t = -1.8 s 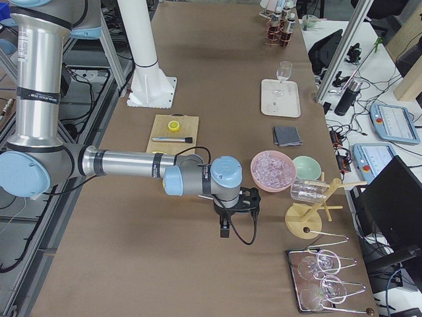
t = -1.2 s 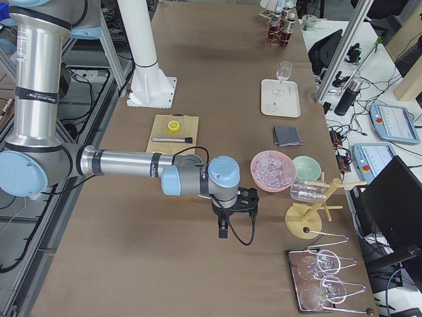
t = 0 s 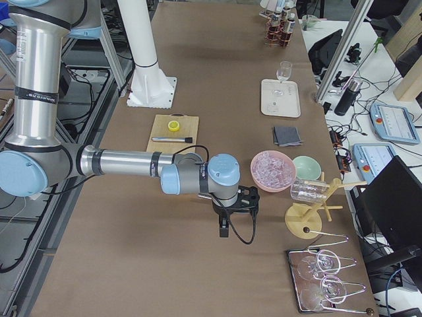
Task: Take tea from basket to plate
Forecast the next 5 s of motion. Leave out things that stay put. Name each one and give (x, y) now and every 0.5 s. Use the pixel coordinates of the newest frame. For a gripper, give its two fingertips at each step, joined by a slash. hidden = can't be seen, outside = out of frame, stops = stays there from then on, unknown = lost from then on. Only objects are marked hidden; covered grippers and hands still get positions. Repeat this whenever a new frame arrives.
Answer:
robot's left gripper: outside/(227, 1) outside/(227, 1) outside/(233, 0) outside outside outside outside outside outside (282, 0)/outside (284, 2)/outside
robot's right gripper: (226, 210)/(225, 233) (227, 209)/(226, 233) (229, 207)/(228, 230) (232, 192)/(233, 214) (241, 163)/(246, 185) (247, 128)/(258, 146) (241, 108)/(256, 122) (241, 100)/(259, 110) (238, 104)/(258, 108) (223, 93)/(242, 96) (217, 78)/(235, 80)

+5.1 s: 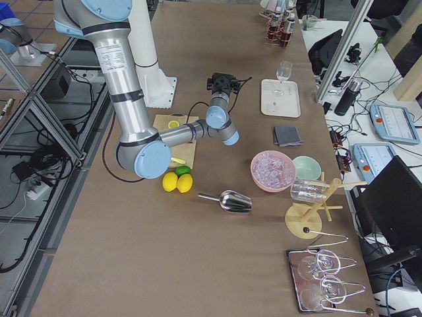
copper wire bottle basket: (279, 29) (276, 24) (272, 19) (260, 31) (245, 48) (231, 64) (235, 79) (232, 81) (229, 83) stops
tea bottle with white cap: (288, 30) (284, 27) (280, 24) (268, 37) (254, 55) (241, 72) (244, 85) (241, 87) (238, 89) stops
tea bottle with white cap: (274, 26) (269, 22) (265, 17) (252, 30) (237, 46) (223, 62) (226, 77) (224, 79) (221, 81) stops
tea bottle with white cap: (284, 19) (281, 16) (278, 12) (265, 24) (251, 39) (237, 55) (241, 69) (237, 70) (233, 71) stops
robot's left gripper: (285, 2)/outside outside outside outside (241, 15)/(245, 13) (237, 35)/(241, 34) (234, 46)/(238, 45) (232, 51)/(236, 50) (230, 53)/(234, 52) stops
robot's right gripper: (217, 77)/(235, 79) (214, 77)/(231, 79) (213, 77)/(231, 79) (213, 77)/(231, 79) (213, 77)/(231, 79) (213, 77)/(231, 79) (214, 78)/(231, 79) (214, 78)/(231, 80) (214, 79)/(232, 80) (224, 79)/(241, 82) (237, 80)/(253, 83)

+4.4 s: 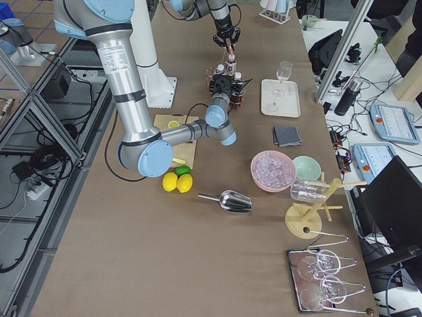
copper wire bottle basket: (226, 85) (226, 85) (226, 85) (226, 85) (226, 85) (226, 85) (226, 85) (226, 85) (227, 84) (234, 72) (242, 58)
tea bottle with white cap: (236, 90) (236, 90) (236, 90) (237, 90) (237, 90) (238, 88) (240, 83) (245, 75) (255, 65) (278, 75) (293, 82)
tea bottle with white cap: (219, 83) (219, 82) (218, 82) (218, 82) (218, 82) (218, 82) (218, 82) (218, 82) (219, 82) (227, 73) (235, 57)
tea bottle with white cap: (230, 72) (230, 72) (231, 72) (231, 72) (231, 72) (231, 72) hidden hidden hidden (243, 67) (248, 50)
robot's left gripper: (229, 54)/(233, 53) (228, 55)/(232, 53) (228, 55)/(232, 53) (228, 54)/(232, 53) (228, 54)/(232, 53) (228, 54)/(232, 53) (228, 55)/(232, 53) (228, 55)/(232, 54) (229, 54)/(233, 53) (237, 41)/(241, 40) (246, 26)/(250, 24)
robot's right gripper: (220, 79)/(237, 82) (233, 80)/(250, 84) (241, 77)/(257, 80) (236, 74)/(251, 77) (234, 74)/(248, 77) (237, 74)/(244, 76) (240, 70)/(246, 72) (244, 55)/(250, 57) (257, 43)/(263, 45) (282, 56)/(288, 58) (304, 65)/(310, 68)

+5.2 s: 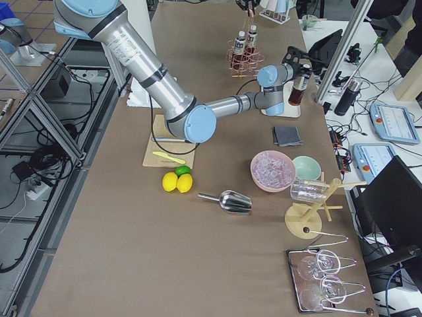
copper wire bottle basket: (245, 52) (260, 43) (275, 33) (276, 26) (273, 22) (271, 22) stops
tea bottle with white cap: (299, 85) (292, 88) (285, 91) (281, 93) (279, 94) stops
tea bottle with white cap: (238, 50) (253, 40) (268, 30) (270, 22) (268, 18) (266, 19) stops
tea bottle with white cap: (251, 44) (265, 34) (280, 25) (281, 18) (279, 16) (278, 18) (277, 19) stops
robot's left gripper: (249, 20)/(253, 19) (263, 9)/(267, 8) (280, 3)/(284, 2) outside outside outside outside outside outside outside/(233, 1) (230, 1)/(232, 5)
robot's right gripper: (305, 67)/(311, 70) (298, 71)/(302, 74) (291, 74)/(295, 77) (286, 76)/(290, 79) (284, 77)/(289, 80) (283, 78)/(288, 81) (282, 77)/(288, 81) (277, 72)/(289, 79) (284, 68)/(298, 76) (277, 83)/(290, 93) (270, 97)/(280, 111)

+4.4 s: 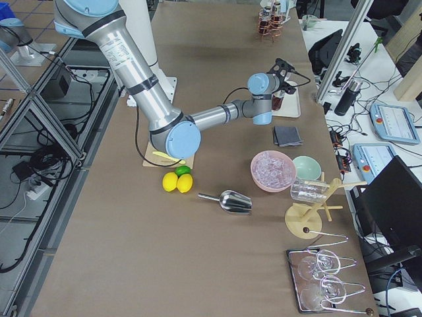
robot's left gripper: outside/(234, 0) (230, 1)/(233, 4) (229, 2)/(230, 6) (229, 2)/(229, 6) (227, 1)/(226, 6) stops
robot's right gripper: (279, 78)/(293, 88) (272, 93)/(283, 107) (266, 117)/(269, 133) (254, 150)/(249, 166) (227, 187)/(219, 205) (203, 213)/(198, 235) (198, 223)/(197, 246) (197, 227)/(196, 250) (197, 229)/(195, 253) stops

